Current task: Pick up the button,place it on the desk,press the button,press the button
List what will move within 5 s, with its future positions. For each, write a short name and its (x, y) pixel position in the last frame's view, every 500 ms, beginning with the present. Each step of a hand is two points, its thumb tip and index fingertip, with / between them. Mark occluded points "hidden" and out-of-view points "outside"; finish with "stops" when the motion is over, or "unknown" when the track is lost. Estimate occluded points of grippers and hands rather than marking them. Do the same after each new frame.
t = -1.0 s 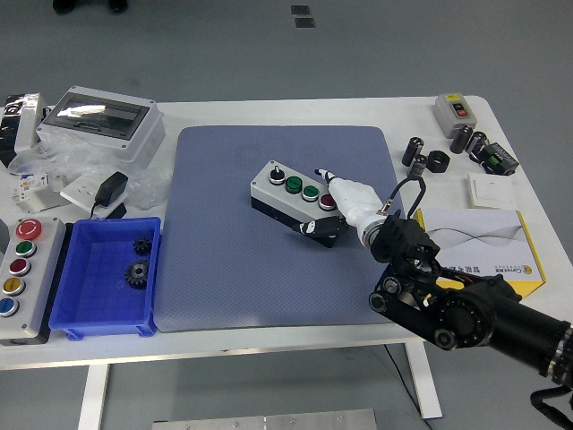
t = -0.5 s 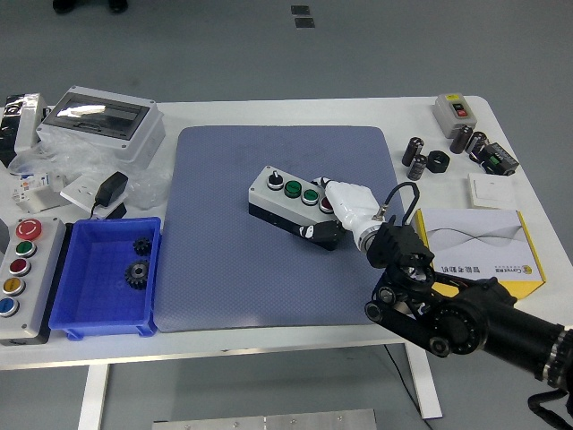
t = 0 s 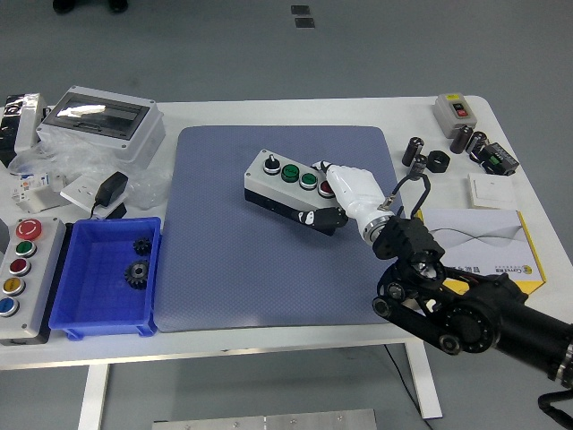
gray button box: (295, 192) (268, 228) (280, 248) (281, 249) stops
white and black robot hand: (293, 215)/(312, 167) (275, 255)/(277, 196) (287, 272)/(286, 218) (288, 272)/(287, 218) (289, 273)/(287, 219) (294, 274)/(284, 221) (297, 270)/(280, 218) (299, 268)/(283, 214) (302, 266)/(285, 212) (305, 258)/(288, 199) (323, 240)/(309, 176)

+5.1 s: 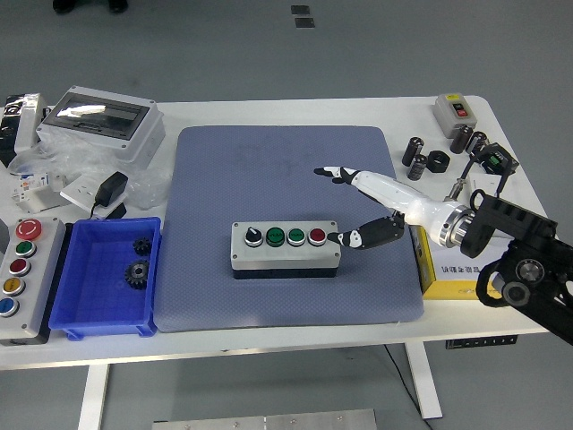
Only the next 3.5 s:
white and black robot hand: (328, 236)/(314, 171) (341, 245)/(328, 211) (337, 237)/(319, 226) (336, 241)/(318, 234) (331, 222)/(312, 215) (350, 158)/(333, 144) (360, 159)/(365, 119) (417, 128)/(385, 124)

